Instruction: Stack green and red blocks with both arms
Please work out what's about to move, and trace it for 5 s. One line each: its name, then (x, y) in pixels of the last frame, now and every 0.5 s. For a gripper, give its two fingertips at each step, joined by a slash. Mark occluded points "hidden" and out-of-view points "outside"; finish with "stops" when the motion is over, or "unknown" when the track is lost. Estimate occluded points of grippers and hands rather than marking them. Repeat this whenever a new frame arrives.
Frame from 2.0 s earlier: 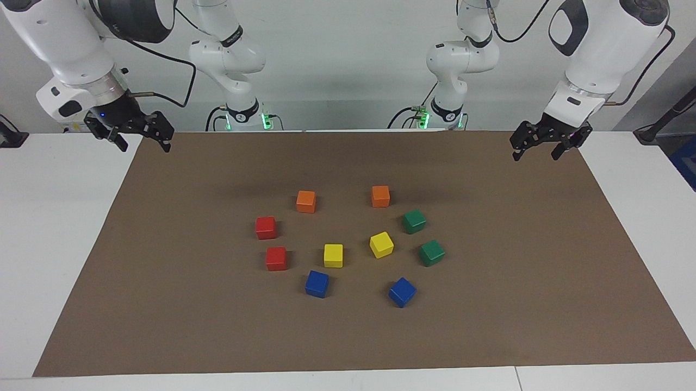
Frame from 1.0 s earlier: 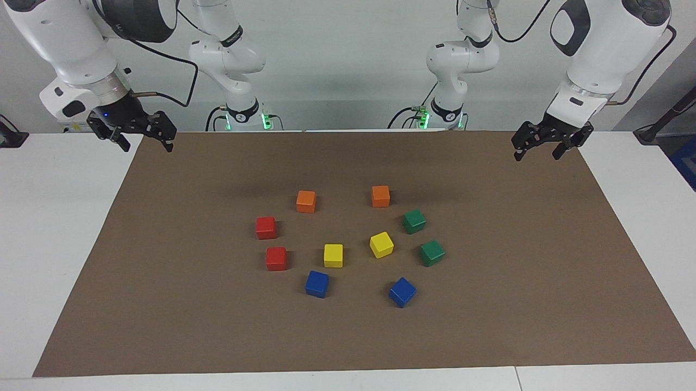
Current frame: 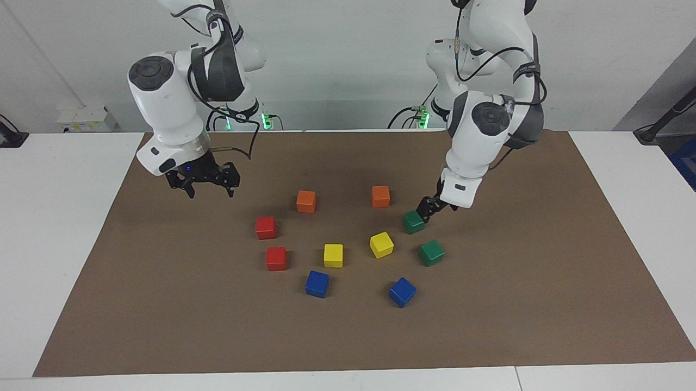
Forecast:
green block: (413, 222) (413, 222) (413, 222) (413, 222) (413, 222) (415, 222) (437, 221) (486, 220) (518, 227) (522, 234) (523, 239)
robot's left gripper: (427, 221)/(454, 209) (409, 224)/(434, 213) (408, 225)/(432, 213) (404, 227)/(428, 216) (404, 227)/(428, 216) (406, 227)/(423, 219) (421, 223)/(436, 217) (482, 221)/(498, 219) (510, 228)/(527, 226) (513, 239)/(530, 238) (515, 239)/(532, 238)
robot's right gripper: (194, 195)/(230, 195) (223, 213)/(257, 213) (239, 226)/(272, 225) (250, 229)/(282, 229) (247, 225)/(278, 225) (247, 218)/(277, 219) (248, 219)/(277, 219) (250, 223)/(279, 223) (251, 225)/(280, 225) (251, 226)/(280, 224) (258, 227)/(275, 226)

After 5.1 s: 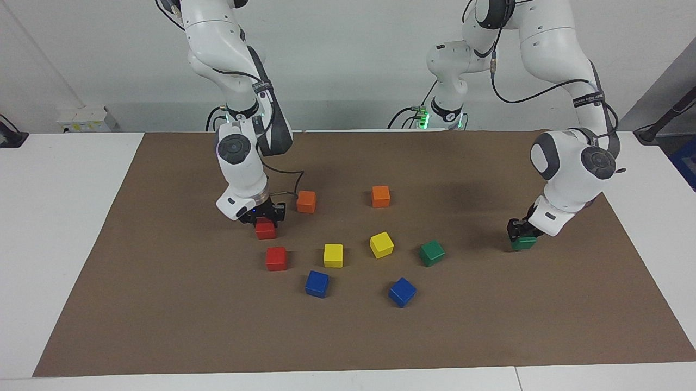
red block: (266, 228) (224, 240) (178, 239) (187, 237) stops
green block: (432, 253) (432, 253) (432, 253) (432, 253) (432, 253) (432, 253) (432, 253) (432, 253) (432, 253) (434, 250) (473, 240)
robot's left gripper: (515, 239)/(531, 238) (511, 240)/(527, 238) (510, 240)/(528, 238) (515, 242)/(544, 237) (460, 246)/(486, 235) (429, 251)/(453, 236) (428, 261)/(451, 246) (426, 264)/(450, 250) (422, 264)/(446, 251) (428, 259)/(442, 251) (482, 241)/(499, 236)
robot's right gripper: (256, 228)/(273, 227) (200, 238)/(218, 238) (171, 236)/(189, 235) (181, 234)/(198, 233) (182, 234)/(200, 233) (182, 234)/(201, 233) (177, 232)/(209, 230) (216, 226)/(253, 223) (250, 245)/(285, 240) (254, 254)/(287, 249) (252, 256)/(284, 251)

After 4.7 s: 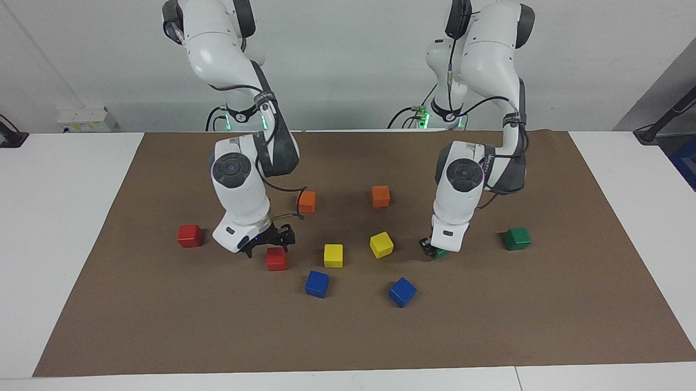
red block: (276, 258) (276, 258) (276, 258) (276, 258) (276, 258) (275, 258) (257, 256) (203, 244) (183, 232) stops
green block: (436, 248) (499, 235) (526, 231) stops
robot's left gripper: (438, 253)/(453, 245) (507, 237)/(525, 233) (519, 234)/(537, 234) (524, 234)/(542, 234) (523, 235)/(540, 234) (521, 237)/(538, 235) (519, 238)/(536, 236) (516, 235)/(545, 232) (527, 202)/(558, 199) (529, 164)/(563, 162) (526, 163)/(560, 161)
robot's right gripper: (251, 255)/(283, 250) (253, 257)/(286, 252) (257, 259)/(289, 255) (258, 260)/(290, 255) (259, 261)/(290, 256) (266, 262)/(285, 259) (253, 258)/(272, 257) (187, 250)/(207, 249) (179, 228)/(198, 228) stops

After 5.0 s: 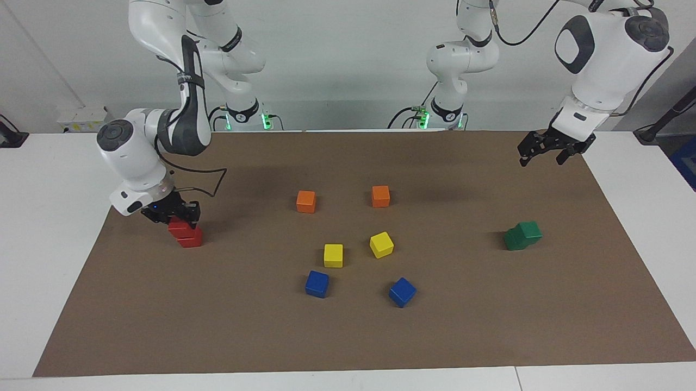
robot's right gripper: (175, 227)/(193, 227) (176, 228)/(194, 226) (173, 227)/(191, 226) (173, 227)/(191, 226) (175, 227)/(193, 226) (175, 228)/(193, 227) (175, 228)/(193, 227) (175, 229)/(193, 227) (169, 228)/(198, 226) (166, 228)/(197, 226) (155, 212)/(191, 210)

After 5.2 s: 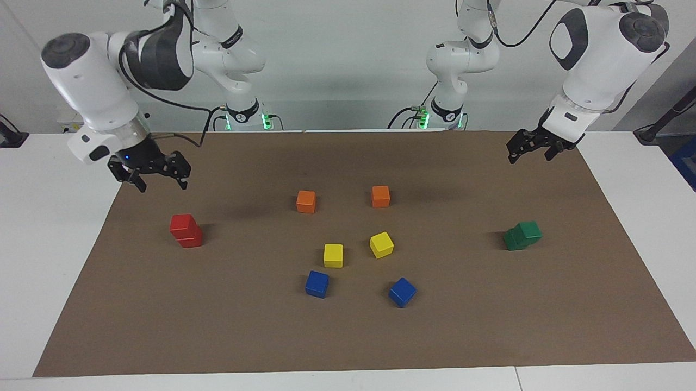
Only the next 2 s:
robot's right gripper: (141, 180)/(180, 178) (133, 151)/(173, 149) (138, 148)/(178, 146) (132, 147)/(173, 146) (127, 147)/(168, 146)

